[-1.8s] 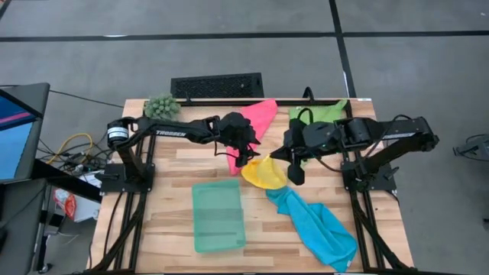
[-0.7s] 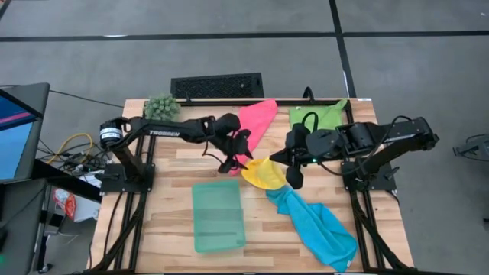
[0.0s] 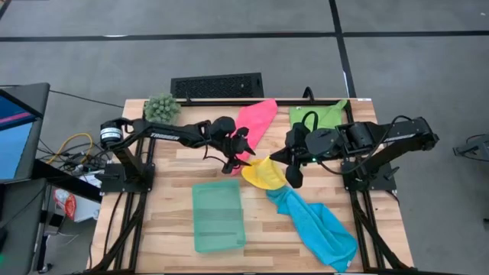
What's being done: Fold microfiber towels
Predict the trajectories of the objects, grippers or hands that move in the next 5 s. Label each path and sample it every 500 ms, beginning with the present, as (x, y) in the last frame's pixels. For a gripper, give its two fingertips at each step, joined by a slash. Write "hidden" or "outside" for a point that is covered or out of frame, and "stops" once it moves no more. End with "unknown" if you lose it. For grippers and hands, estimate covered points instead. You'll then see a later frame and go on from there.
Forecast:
yellow microfiber towel: (264, 173) (264, 173) (264, 173) (263, 172) (260, 161) (241, 134) (225, 133) (219, 128) (214, 121) (211, 118) (213, 132)
robot's left gripper: (256, 156)/(252, 165) (258, 158)/(255, 168) (258, 158)/(256, 163) (259, 158)/(259, 159) (244, 132)/(244, 132) (194, 102)/(194, 102) (179, 101)/(179, 101) (164, 68)/(164, 68) (168, 93)/(168, 93) (159, 132)/(159, 132) (172, 160)/(172, 160)
robot's right gripper: (271, 157)/(271, 157) (270, 157)/(270, 157) (270, 157)/(270, 157) (270, 157)/(270, 157) (272, 137)/(272, 136) (273, 115)/(273, 115) (256, 108)/(256, 108) (245, 60)/(246, 60) (233, 89)/(233, 89) (238, 134)/(238, 134) (245, 159)/(245, 159)

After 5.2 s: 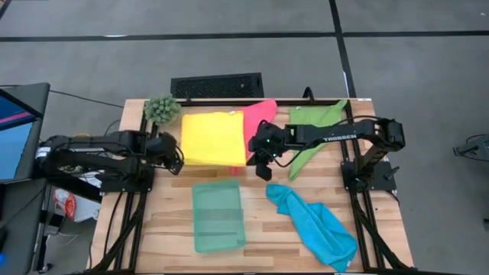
robot's left gripper: (177, 161)/(177, 161) (180, 161)/(180, 161) (179, 142)/(179, 142) (183, 134)/(183, 134) (182, 135)/(182, 135) (180, 134)/(180, 134) (182, 130)/(182, 130) (185, 131)/(186, 131) (181, 129)/(181, 129) stops
robot's right gripper: (247, 165)/(247, 165) (248, 153)/(248, 153) (248, 128)/(248, 128) (248, 118)/(248, 118) (245, 119)/(245, 119) (244, 120)/(244, 120) (245, 118)/(245, 118) (245, 118)/(245, 117) (244, 116)/(244, 116) stops

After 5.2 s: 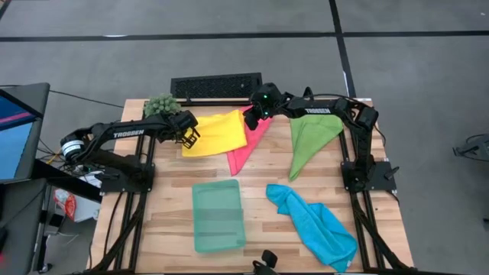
robot's left gripper: (180, 129)/(180, 130) (184, 121)/(185, 122) (188, 122)/(189, 122) (187, 117)/(192, 121) (192, 120)/(196, 123) (194, 134)/(195, 136) (190, 143)/(192, 144) (190, 147)/(191, 148) (187, 147)/(189, 149) (189, 154)/(191, 156) (189, 155)/(191, 157)
robot's right gripper: (243, 114)/(245, 112) (244, 115)/(246, 113) (244, 116)/(246, 114) (238, 120)/(239, 117) (236, 118)/(238, 114) (240, 141)/(239, 136) (244, 142)/(244, 138) (250, 147)/(250, 142) (246, 141)/(246, 137) (240, 145)/(239, 140) (244, 148)/(244, 143)

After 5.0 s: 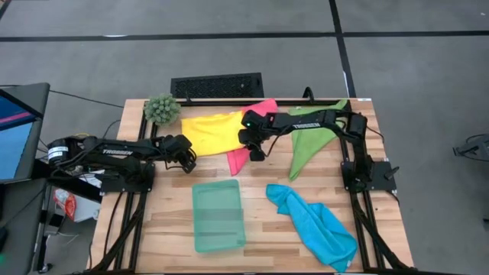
yellow microfiber towel: (214, 134) (215, 134) (215, 134) (217, 136) (219, 138) (219, 138) (219, 139) (219, 143) (219, 145) (219, 141) (219, 138)
pink microfiber towel: (249, 131) (249, 131) (250, 131) (251, 133) (253, 135) (254, 137) (254, 137) (255, 139) (256, 142) stops
robot's left gripper: (189, 155)/(191, 157) (189, 155)/(191, 157) (190, 156)/(191, 157) (191, 156)/(191, 156) (194, 155)/(195, 155) (195, 156)/(195, 156) (195, 156)/(195, 156) (197, 164)/(197, 164) (197, 166)/(197, 166) (193, 152)/(193, 152) (189, 142)/(189, 142)
robot's right gripper: (244, 148)/(244, 143) (246, 149)/(245, 145) (248, 149)/(248, 147) (248, 147)/(248, 146) (252, 152)/(252, 151) (253, 154)/(253, 150) (253, 150)/(253, 150) (255, 152)/(255, 152) (250, 146)/(250, 145) (249, 129)/(249, 129) (246, 124)/(246, 123)

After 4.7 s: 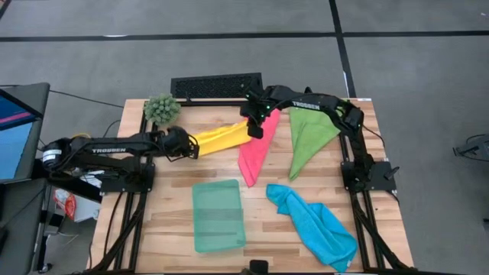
yellow microfiber towel: (219, 139) (219, 137) (219, 134) (219, 134) (219, 134) (218, 134) (217, 134) (215, 134) (213, 139) (208, 150) (205, 157)
robot's left gripper: (191, 147)/(191, 147) (189, 141)/(189, 141) (188, 137)/(191, 138) (193, 139)/(198, 140) (195, 138)/(199, 140) (188, 155)/(189, 155) (197, 148)/(197, 148) (194, 139)/(194, 139) (190, 152)/(190, 152) (183, 171)/(183, 171) (182, 162)/(182, 162)
robot's right gripper: (248, 126)/(248, 126) (246, 122)/(246, 121) (248, 119)/(248, 119) (244, 118)/(245, 114) (245, 124)/(246, 120) (252, 136)/(252, 133) (242, 138)/(242, 134) (243, 138)/(243, 135) (244, 137)/(244, 134) (252, 134)/(253, 131) (264, 125)/(266, 122)

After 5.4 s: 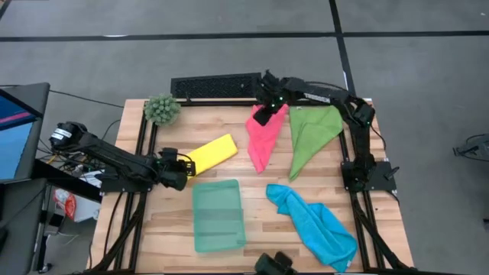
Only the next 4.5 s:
yellow microfiber towel: (206, 157) (206, 157) (214, 157) (218, 152) stops
robot's left gripper: (188, 162)/(188, 162) (194, 166)/(194, 166) (202, 169)/(202, 169) (205, 160)/(205, 160) (209, 147)/(209, 147) (220, 146)/(220, 146) (217, 154)/(217, 154) (217, 155)/(217, 155) (217, 155)/(217, 155) (221, 153)/(221, 153)
robot's right gripper: (259, 120)/(261, 117) (238, 136)/(242, 130) (237, 137)/(242, 131) (242, 141)/(247, 136) (242, 146)/(246, 141) (249, 141)/(255, 136) (244, 139)/(250, 133) (244, 144)/(250, 138) (242, 149)/(247, 143) (244, 147)/(244, 146)

